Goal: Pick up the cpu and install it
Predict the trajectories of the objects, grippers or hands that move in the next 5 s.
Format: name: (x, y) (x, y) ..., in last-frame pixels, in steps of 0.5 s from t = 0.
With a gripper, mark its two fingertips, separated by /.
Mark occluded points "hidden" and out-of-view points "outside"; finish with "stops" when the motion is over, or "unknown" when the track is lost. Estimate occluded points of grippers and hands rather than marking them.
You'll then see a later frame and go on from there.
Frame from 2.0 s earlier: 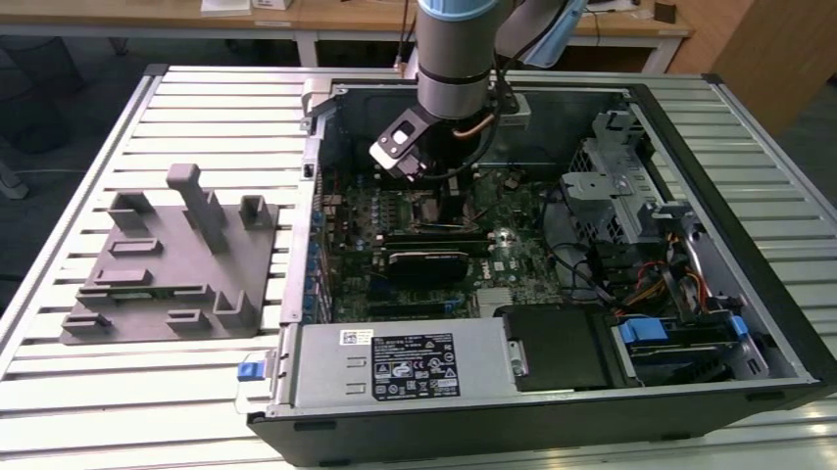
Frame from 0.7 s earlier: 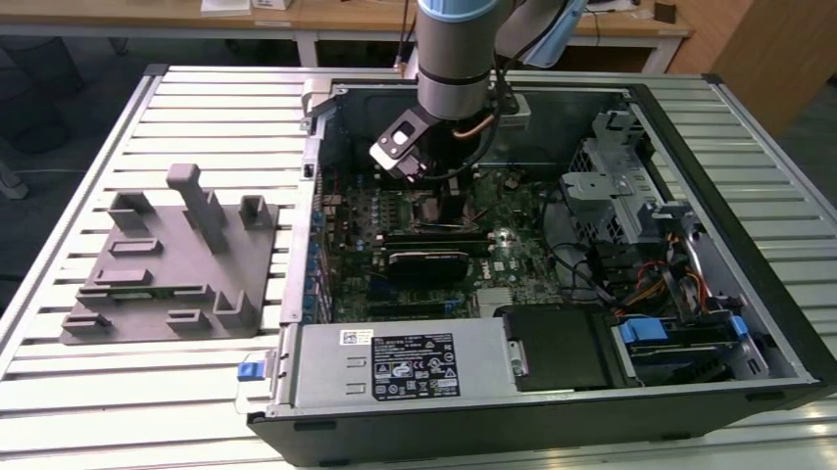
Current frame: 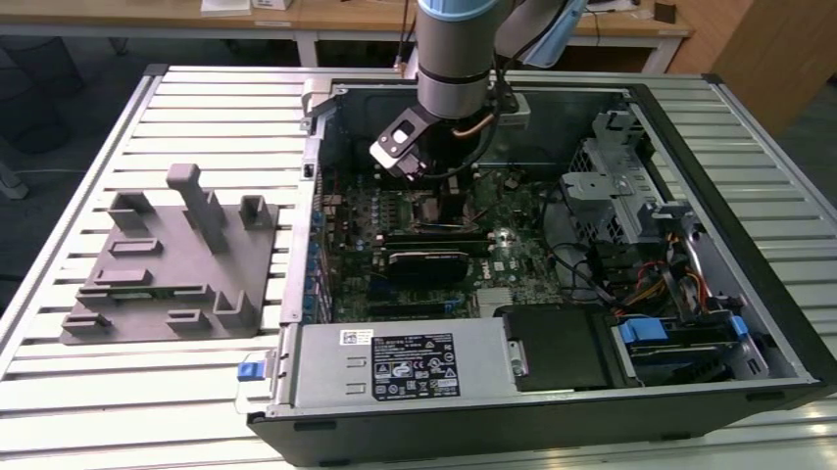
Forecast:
gripper: (444, 229)/(439, 203) (443, 228)/(439, 202) (443, 228)/(439, 202) (444, 226)/(439, 201) (444, 222)/(440, 197) (443, 215)/(441, 199) (443, 208)/(442, 201) (442, 203)/(442, 203) stops

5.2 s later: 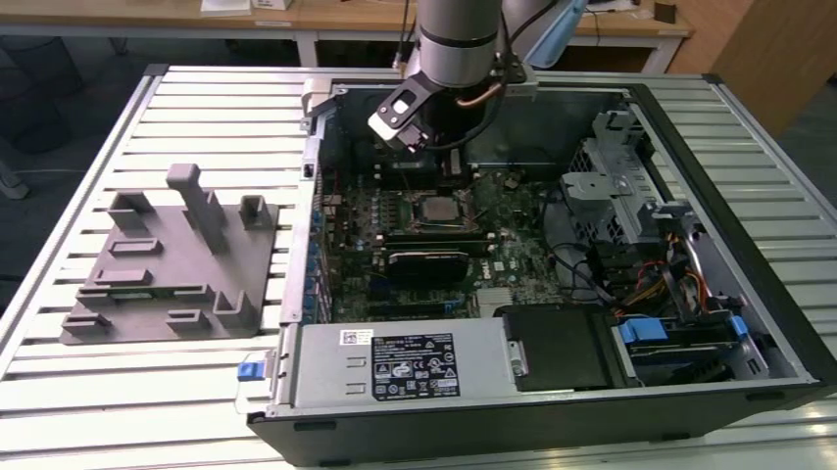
gripper: (443, 199)/(443, 199) (443, 197)/(443, 196) (444, 194)/(444, 193) (444, 190)/(444, 190) (445, 182)/(445, 182) (446, 177)/(446, 177) (447, 183)/(447, 183) (455, 184)/(455, 184) (471, 184)/(471, 183) stops

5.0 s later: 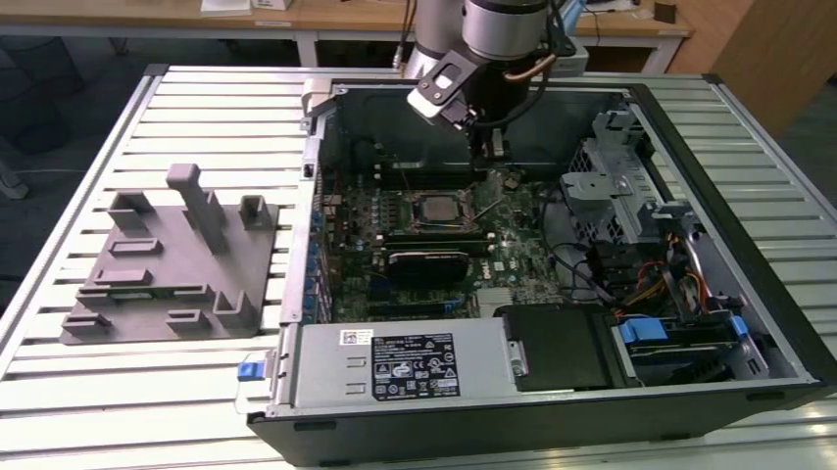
gripper: (476, 185)/(476, 185) (482, 183)/(482, 183) (488, 184)/(488, 183) (492, 184)/(492, 183) (496, 184)/(496, 183) (501, 184)/(500, 183) (506, 184)/(506, 184) (510, 185)/(510, 185) (512, 188)/(512, 188) stops

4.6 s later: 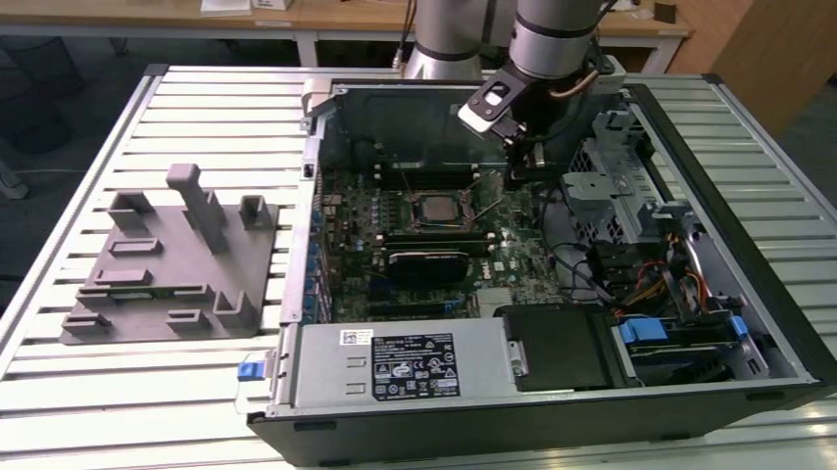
metal CPU socket retention plate: (487, 197) (487, 197) (486, 197) (485, 196) (482, 195) (478, 194) (473, 192) stops
gripper: (510, 192)/(510, 192) (508, 192)/(508, 192) (506, 192)/(506, 191) (504, 190)/(504, 190) (500, 190)/(499, 190) (493, 190)/(492, 190) (488, 190)/(488, 190) (486, 190)/(486, 190) (485, 191)/(484, 190) stops

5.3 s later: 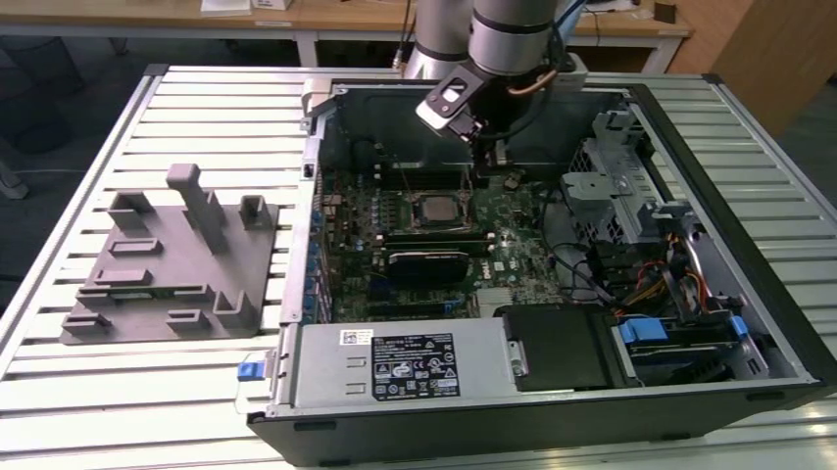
metal CPU socket retention plate: (466, 192) (448, 204) (441, 209) stops
gripper: (477, 191)/(477, 191) (475, 192)/(475, 191) (469, 193)/(469, 193) (458, 196)/(458, 196) (450, 198)/(450, 198) (447, 199)/(447, 198) (445, 199)/(445, 199) (442, 201)/(442, 200) (436, 203)/(436, 202) (430, 204)/(430, 204) (429, 204)/(429, 204)

